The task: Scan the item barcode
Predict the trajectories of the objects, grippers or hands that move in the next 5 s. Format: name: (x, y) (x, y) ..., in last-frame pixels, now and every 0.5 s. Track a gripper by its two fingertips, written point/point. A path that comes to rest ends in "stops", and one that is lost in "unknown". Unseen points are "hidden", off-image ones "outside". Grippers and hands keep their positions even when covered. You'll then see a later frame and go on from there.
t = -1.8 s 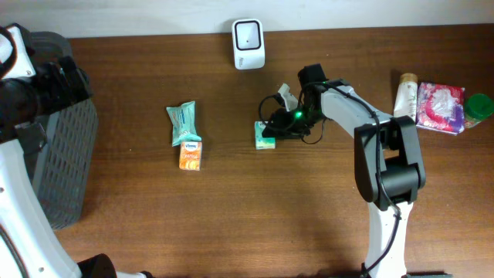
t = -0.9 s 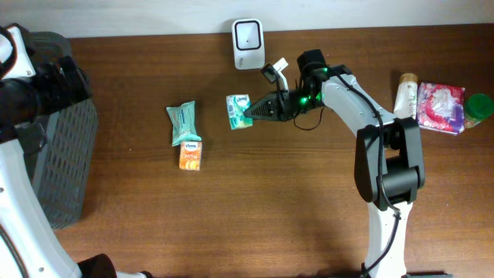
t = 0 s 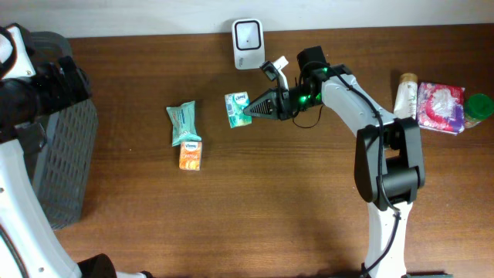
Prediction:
teal tissue pack: (238, 110) (238, 111) hidden hidden (286, 54) (286, 54) (286, 58) (262, 50) (273, 97) (272, 96) (267, 75)
robot's right gripper: (242, 111)/(242, 111) (243, 112)/(243, 112) (275, 23)/(275, 23) (257, 30)/(257, 30) (366, 58)/(371, 58) (279, 39)/(300, 43) (289, 55)/(289, 55) (267, 41)/(267, 41) (274, 82)/(295, 72) (273, 99)/(285, 94) (273, 96)/(273, 96)

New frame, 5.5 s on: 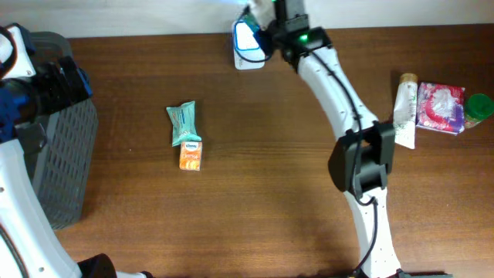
teal tissue pack: (252, 22) hidden (394, 86) (384, 104) stops
orange tissue pack: (191, 155) (191, 155) (191, 155) (191, 155) (191, 155) (191, 155) (194, 151) (215, 123) (241, 93) hidden (312, 95)
robot's right gripper: (257, 22)/(257, 22) (275, 32)/(275, 32) (405, 90)/(426, 93) (273, 77)/(304, 75) (193, 165)/(225, 151) (192, 159)/(211, 161) (192, 164)/(194, 164) (205, 136)/(205, 136) (265, 86)/(265, 86) (280, 70)/(280, 70) (268, 23)/(270, 22)

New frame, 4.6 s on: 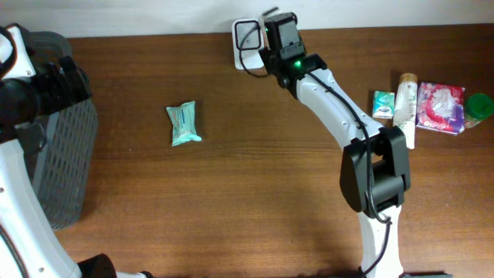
orange tissue pack: hidden (312, 95) (312, 116) (312, 129) (305, 117) (295, 96) hidden hidden (395, 93) stops
mint green wipes packet: (183, 124) (183, 124) (183, 124) (183, 124) (183, 124) (183, 124) (183, 124) (183, 124) (183, 124) (183, 124) (203, 129)
robot's right gripper: (275, 37)/(276, 37) (289, 40)/(302, 37) (307, 92)/(319, 90) (309, 108)/(332, 93) (307, 131)/(307, 131) (280, 39)/(280, 39) (265, 25)/(265, 25) (397, 78)/(419, 82) (277, 59)/(307, 58) (170, 123)/(200, 114) (192, 133)/(202, 129)

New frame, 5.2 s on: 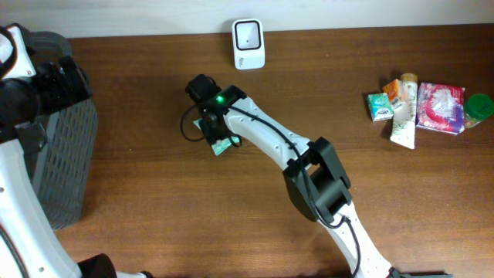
mint green wipes packet: (216, 133) (217, 131) (220, 130) (222, 131) (225, 139) hidden (226, 138) (238, 135) (273, 131) (294, 129) (294, 129)
robot's right gripper: (208, 135)/(225, 127) (222, 140)/(239, 128) (214, 145)/(227, 125) (215, 144)/(220, 136) (239, 124)/(255, 118) (220, 154)/(234, 135) (214, 152)/(226, 135) (222, 147)/(223, 146) (271, 133)/(284, 137) (295, 100)/(328, 96) (293, 122)/(314, 123)

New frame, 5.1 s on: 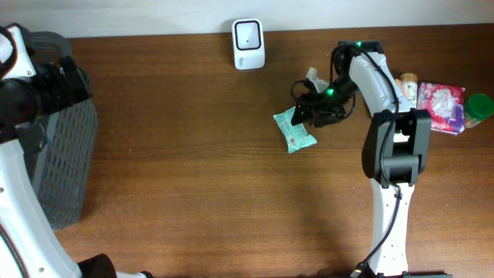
mint green wipes packet: (294, 129) (289, 126) (260, 46) (250, 42) (258, 51) (276, 70) (293, 120) (293, 120) (282, 109) (272, 82) (261, 51)
robot's right gripper: (292, 122)/(312, 124) (286, 123)/(286, 123) (244, 41)/(244, 41) (247, 40)/(247, 40) (247, 41)/(248, 42) (278, 69)/(278, 69) (271, 125)/(284, 118) (295, 106)/(314, 102) (287, 119)/(287, 119) (246, 26)/(246, 26) (251, 22)/(252, 22)

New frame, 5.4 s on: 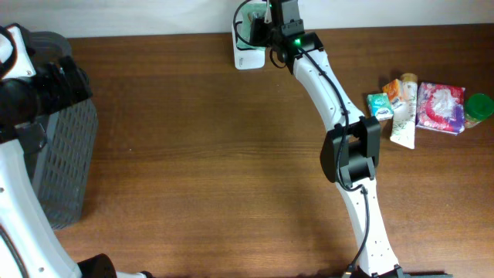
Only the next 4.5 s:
mint green wipes packet: (253, 26) (254, 19) (274, 14) (365, 81) (383, 94) stops
robot's right gripper: (252, 24)/(252, 24) (251, 21)/(251, 21) (282, 9)/(283, 9) (380, 81)/(403, 88) (395, 63)/(444, 77) (376, 171)/(426, 179) (376, 174)/(426, 182) (370, 189)/(419, 184) (354, 173)/(397, 169) (349, 169)/(390, 165)

